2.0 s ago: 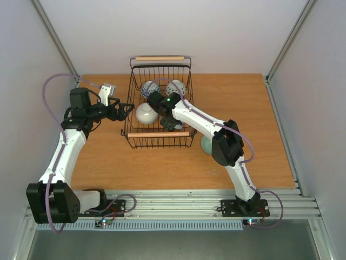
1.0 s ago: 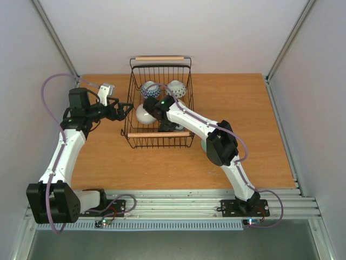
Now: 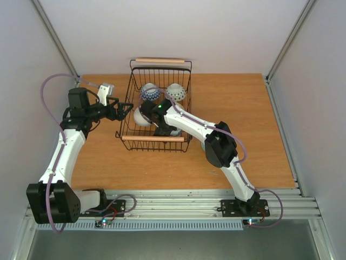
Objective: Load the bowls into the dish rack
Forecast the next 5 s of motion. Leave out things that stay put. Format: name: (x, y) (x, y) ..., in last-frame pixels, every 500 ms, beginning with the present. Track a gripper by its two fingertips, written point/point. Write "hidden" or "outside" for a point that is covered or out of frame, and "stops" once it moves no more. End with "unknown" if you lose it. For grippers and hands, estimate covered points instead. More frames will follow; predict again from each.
pale green bowl: (213, 144) (213, 144) (213, 144) (213, 144) (213, 144) (210, 143) (214, 135) (205, 122) (172, 111) (150, 106) (138, 109)
white bowl with blue floral pattern: (170, 131) (165, 134) (161, 137) stops
robot's left gripper: (119, 99)/(132, 105) (119, 99)/(132, 105) (119, 99)/(133, 105) (119, 99)/(132, 105) (119, 99)/(132, 105) (119, 99)/(132, 105) (119, 99)/(132, 105) (119, 99)/(133, 106) (123, 101)/(135, 108) (127, 103)/(137, 111) (127, 104)/(135, 110)
robot's right gripper: (161, 141)/(168, 124) (158, 142)/(165, 125) (152, 125)/(164, 107) (191, 115)/(206, 109) (213, 141)/(224, 141) (213, 147)/(219, 148) (217, 143)/(218, 143) (217, 115)/(218, 115) (179, 107)/(180, 107) (157, 100)/(157, 100) (140, 106)/(140, 105)

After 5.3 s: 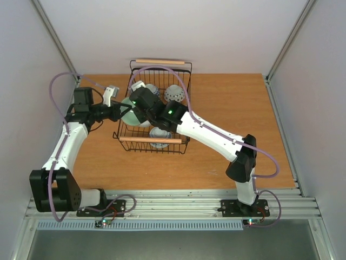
pale green bowl: (131, 111) (132, 113) (135, 116) (134, 118) (133, 119) (132, 120) (134, 124) (139, 128) (141, 126) (143, 122) (143, 114)
robot's left gripper: (130, 106)/(131, 106) (132, 108)/(133, 109) (135, 111)/(136, 111) (136, 112)/(136, 113) (135, 112)/(135, 113) (134, 114)/(134, 115) (133, 113)/(134, 116) (135, 112)/(135, 121) (135, 111)/(134, 119) (136, 109)/(137, 113) (138, 105)/(142, 109)
robot's right gripper: (135, 104)/(136, 103) (130, 116)/(143, 103) (134, 123)/(146, 108) (133, 129)/(142, 115) (132, 130)/(140, 118) (133, 132)/(141, 120) (134, 133)/(141, 121) (142, 124)/(143, 123) (142, 120)/(143, 119) (146, 119)/(147, 118) (144, 108)/(145, 107)

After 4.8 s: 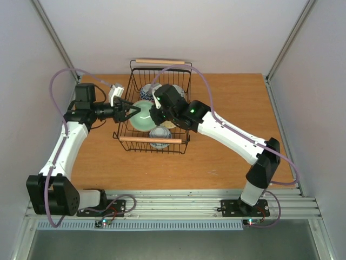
pale green bowl: (144, 115) (141, 112) (137, 114) (134, 116) (133, 118) (134, 119) (134, 119) (136, 118) (141, 109) (142, 117) (144, 121)
robot's left gripper: (137, 105)/(140, 109) (138, 106)/(139, 106) (140, 112)/(141, 113) (137, 110)/(137, 111) (137, 112)/(137, 113) (137, 113)/(138, 114) (137, 114)/(137, 115) (136, 111)/(138, 115) (120, 103)/(133, 111) (112, 100)/(129, 108) (112, 101)/(128, 108)
robot's right gripper: (145, 111)/(146, 110) (141, 107)/(143, 106) (134, 111)/(145, 99) (144, 122)/(157, 107) (144, 119)/(151, 112) (141, 123)/(145, 115) (135, 130)/(139, 122) (134, 130)/(140, 122) (134, 120)/(143, 106) (140, 127)/(143, 112) (140, 132)/(143, 118)

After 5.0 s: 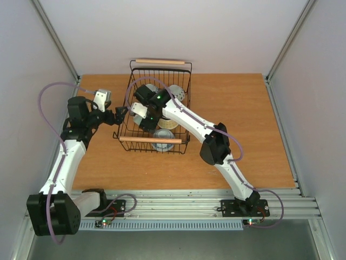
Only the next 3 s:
pale green bowl: (144, 121) (145, 125) (145, 125) (146, 135) stops
white bowl with blue floral pattern: (163, 140) (164, 141) (164, 141) (171, 142) stops
robot's right gripper: (141, 132)/(144, 118) (142, 133)/(144, 118) (141, 134)/(143, 118) (139, 139)/(141, 120) (134, 135)/(138, 116) (145, 113)/(156, 95) (185, 110)/(206, 101)

